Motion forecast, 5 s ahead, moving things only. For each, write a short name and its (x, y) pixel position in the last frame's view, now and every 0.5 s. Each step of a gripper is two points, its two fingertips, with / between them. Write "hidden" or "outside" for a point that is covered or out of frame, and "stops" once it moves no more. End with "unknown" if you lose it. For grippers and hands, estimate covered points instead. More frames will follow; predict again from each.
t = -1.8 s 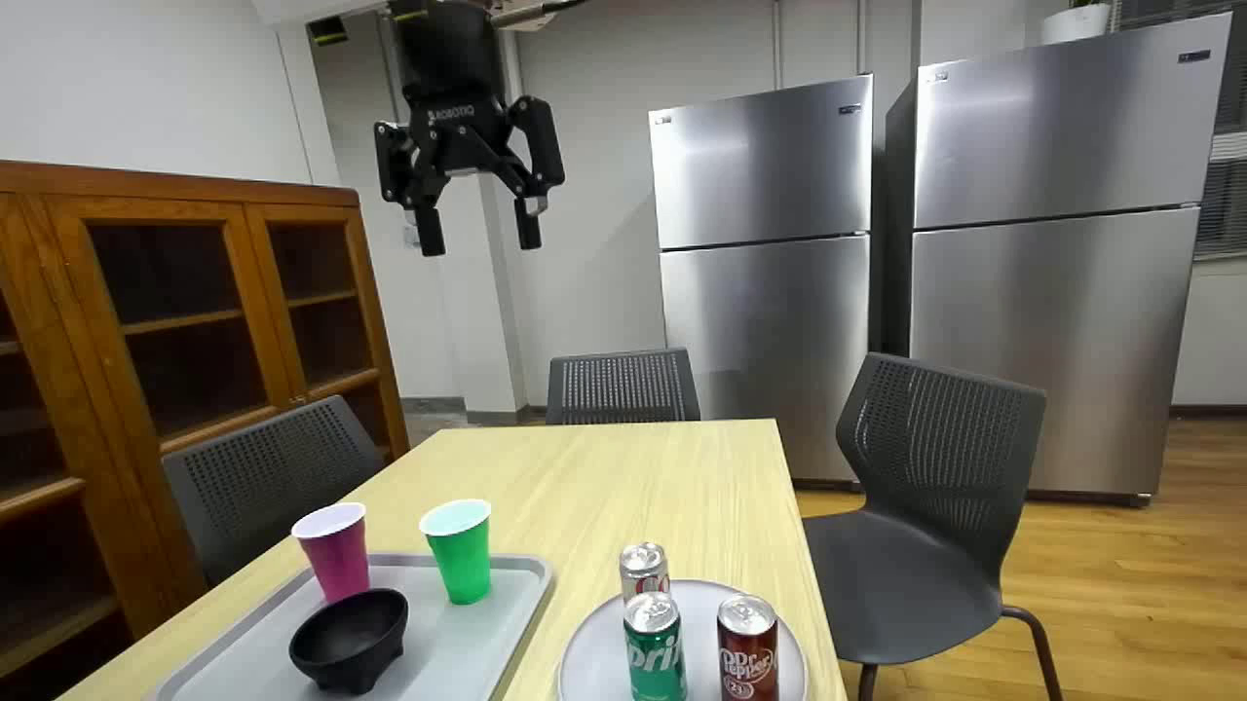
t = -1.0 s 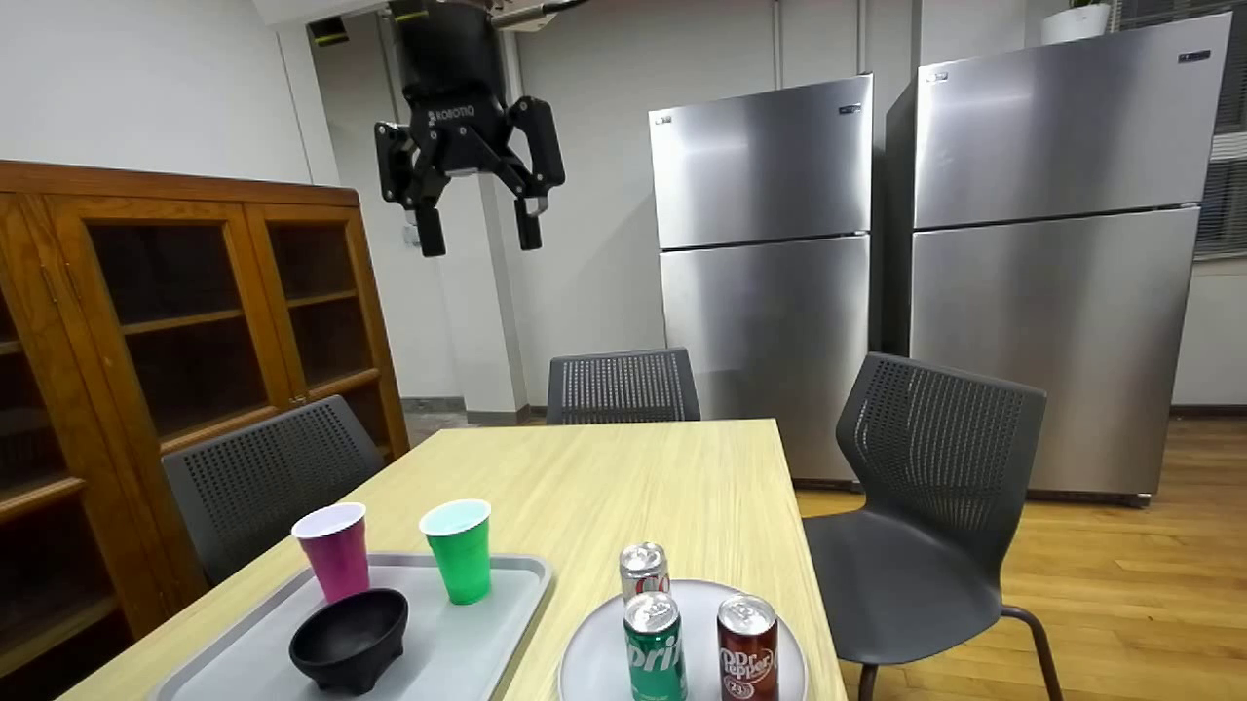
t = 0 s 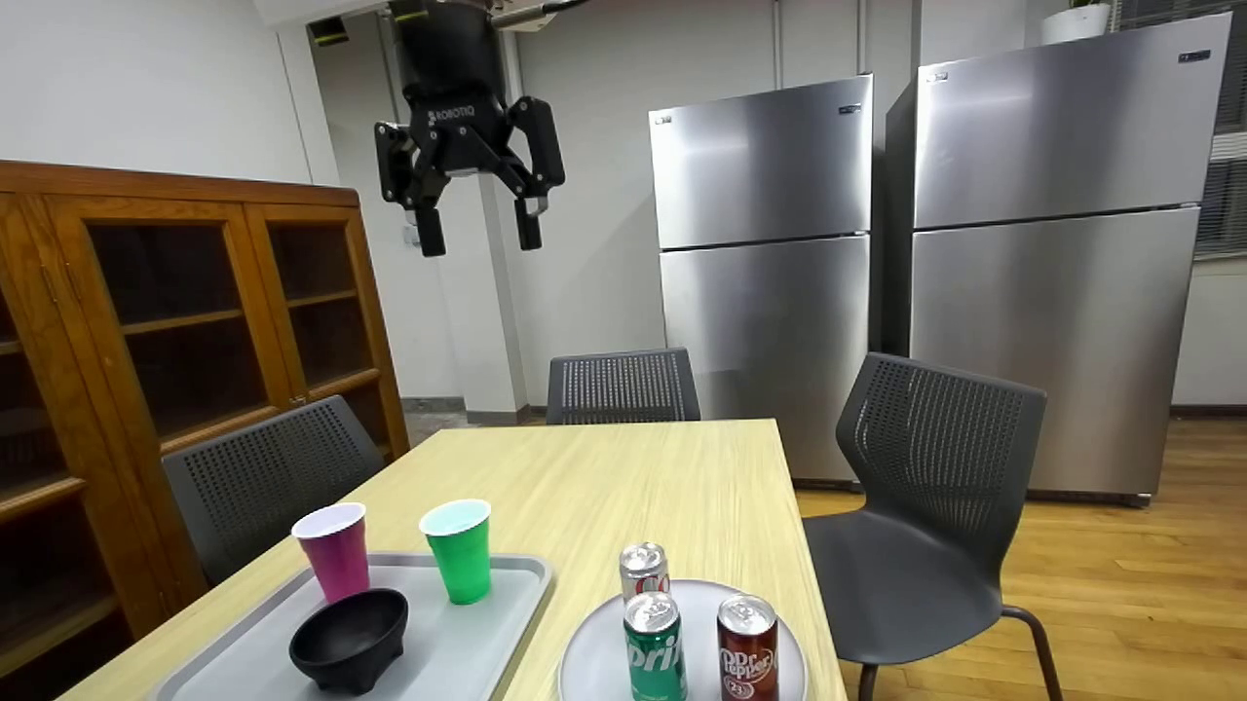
gripper: (534, 249)/(442, 257) (533, 264)/(442, 271) (531, 329)/(448, 336) (524, 385)/(447, 392) (517, 427)/(445, 436) (503, 471)/(433, 480) (502, 476)/(433, 484) (503, 486)/(435, 493) (509, 512)/(444, 517) (512, 513)/(450, 518) (520, 516)/(460, 521)

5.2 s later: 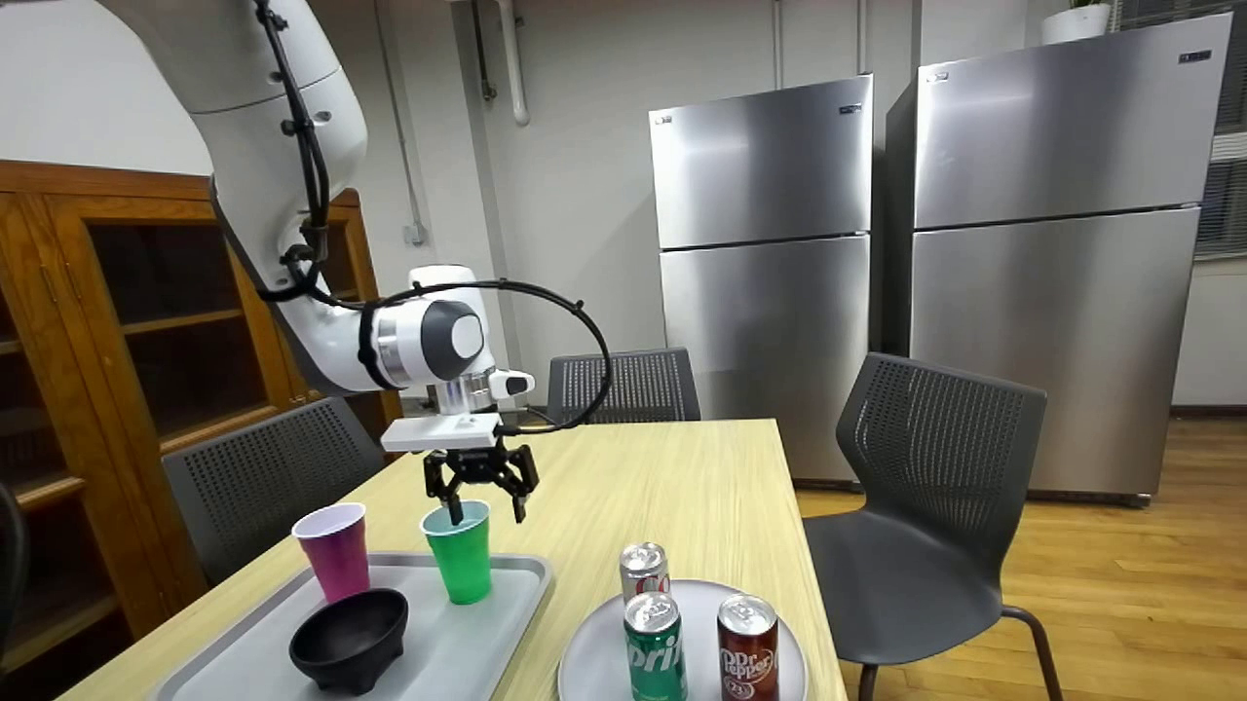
green plastic cup: (460, 551) (460, 551) (458, 551) (450, 547) (463, 524) (488, 499) (507, 489) (515, 495) (516, 506) stops
gripper: (520, 519)/(461, 523) (505, 525)/(465, 528) (489, 529)/(484, 529) (479, 525)/(476, 525) (489, 504)/(486, 504) (515, 483)/(512, 483) (532, 474)/(530, 473) (540, 482)/(538, 481) (541, 490)/(538, 490) (545, 485)/(512, 483) (561, 464)/(507, 463)

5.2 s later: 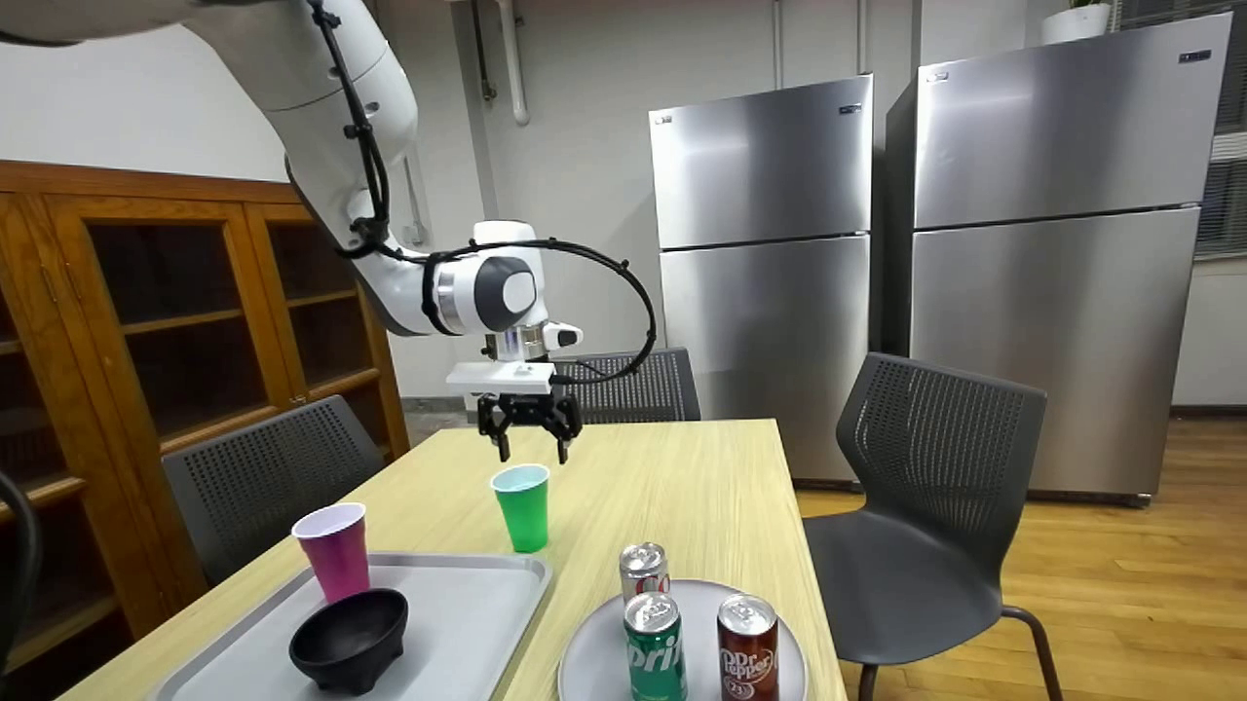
gripper: (563, 461)/(508, 461) (544, 460)/(486, 462) (508, 465)/(448, 468) (472, 473)/(414, 474) (465, 475)/(407, 476) (465, 475)/(407, 476) (463, 474)/(405, 476) (432, 473)/(375, 475) (409, 479)/(352, 481) (398, 501)/(340, 503) (394, 518)/(336, 520)

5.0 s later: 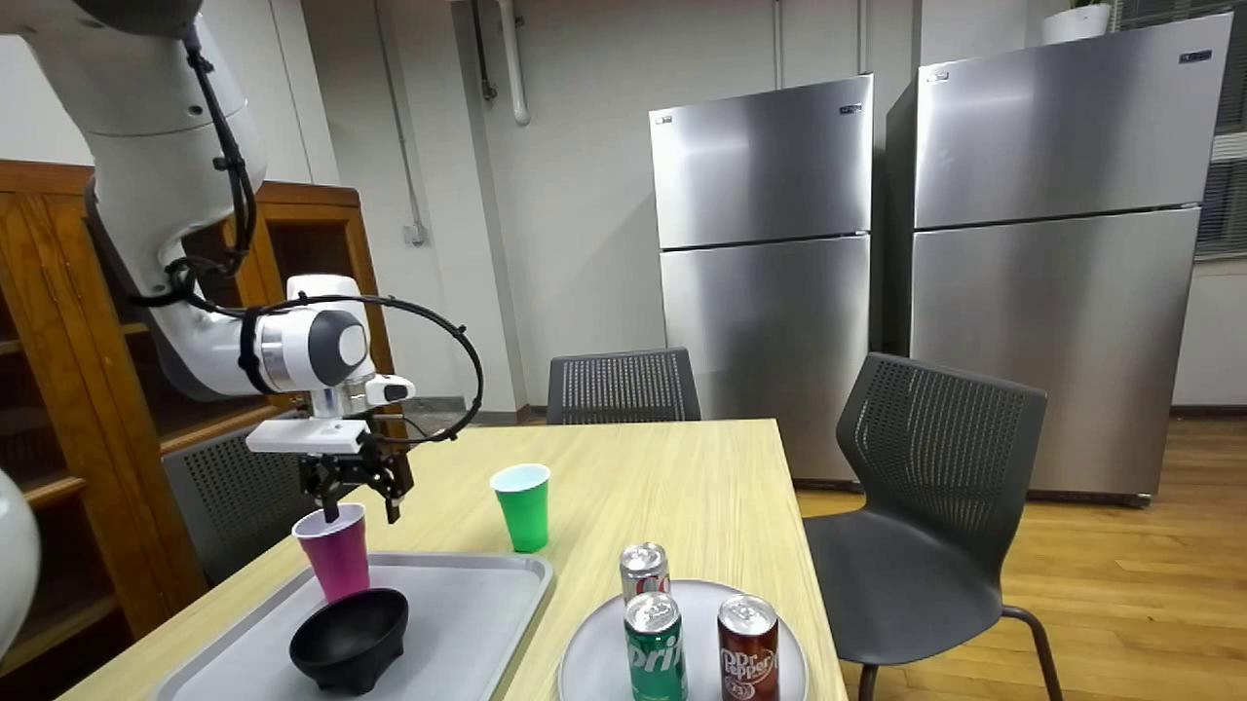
magenta plastic cup: (335, 553) (334, 554) (329, 550) (328, 531) (351, 503) (368, 495) (378, 498) (384, 503) stops
gripper: (394, 518)/(336, 520) (379, 527)/(348, 528) (360, 527)/(358, 528) (350, 507)/(347, 508) (380, 482)/(377, 482) (396, 474)/(393, 474) (402, 483)/(400, 482) (406, 488)/(403, 487) (407, 492)/(405, 491) (417, 495)/(399, 492) (429, 478)/(384, 473)

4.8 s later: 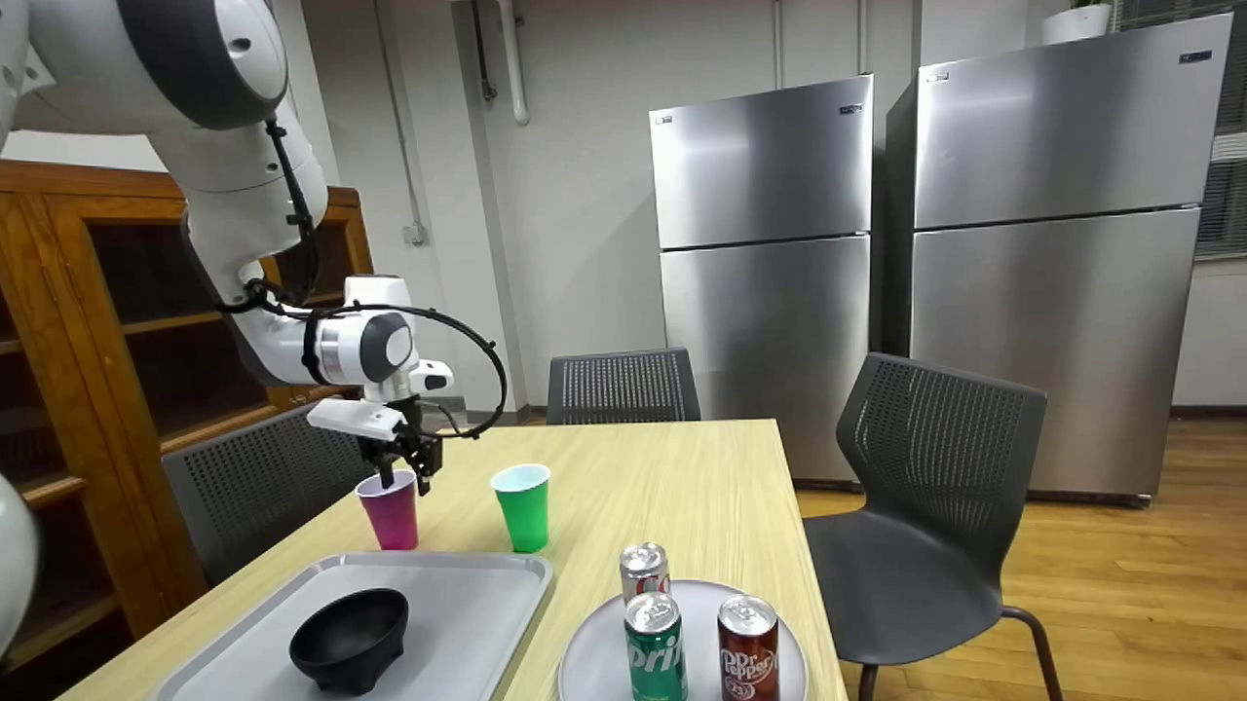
gripper: (425, 491)/(391, 485) (427, 461)/(377, 458) (416, 457)/(363, 456) (408, 483)/(350, 486) (393, 514)/(335, 517) (368, 553)/(315, 552) (345, 589)/(298, 581) (339, 599)/(285, 593) (352, 608)/(293, 606) stops

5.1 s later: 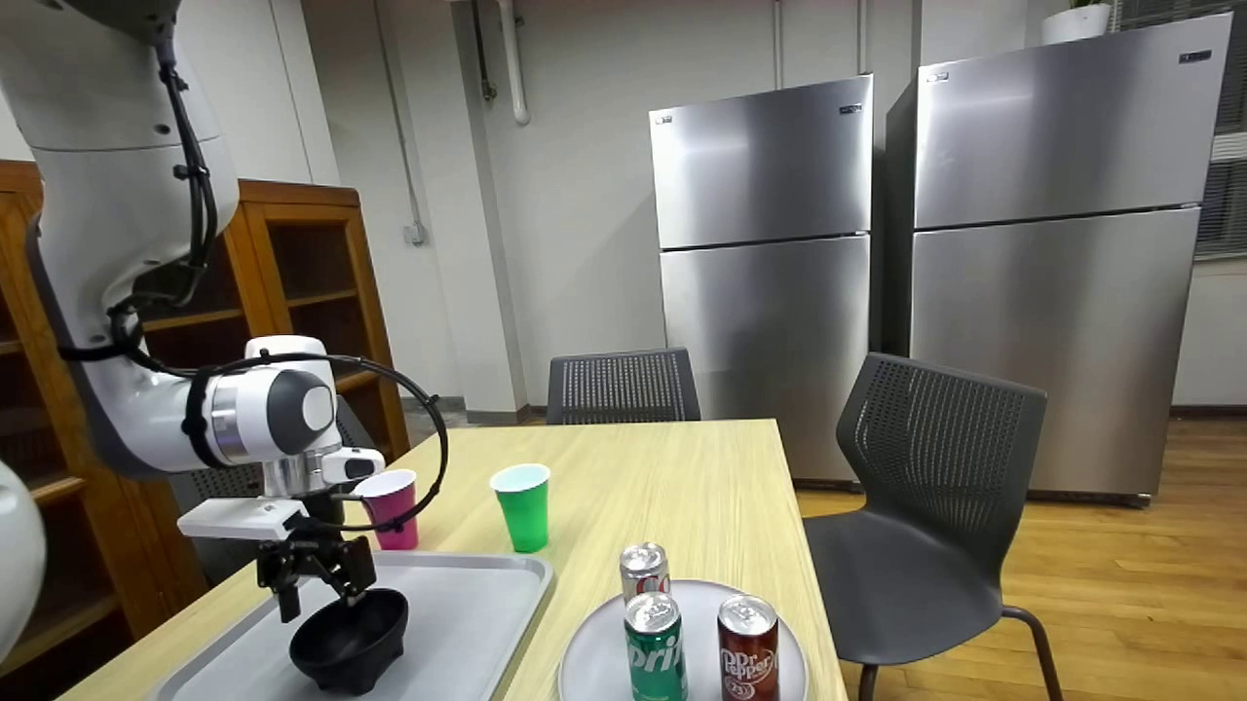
small black footed bowl: (349, 641) (350, 640) (362, 629) (341, 604) (320, 580) (298, 557) (273, 557) (244, 553) (231, 560) stops
gripper: (353, 619)/(294, 617) (343, 633)/(308, 632) (336, 627)/(327, 627) (337, 601)/(331, 602) (308, 569)/(302, 569) (265, 556)/(259, 557) (240, 556)/(234, 557) (210, 552)/(204, 553) (200, 563)/(193, 565) stops

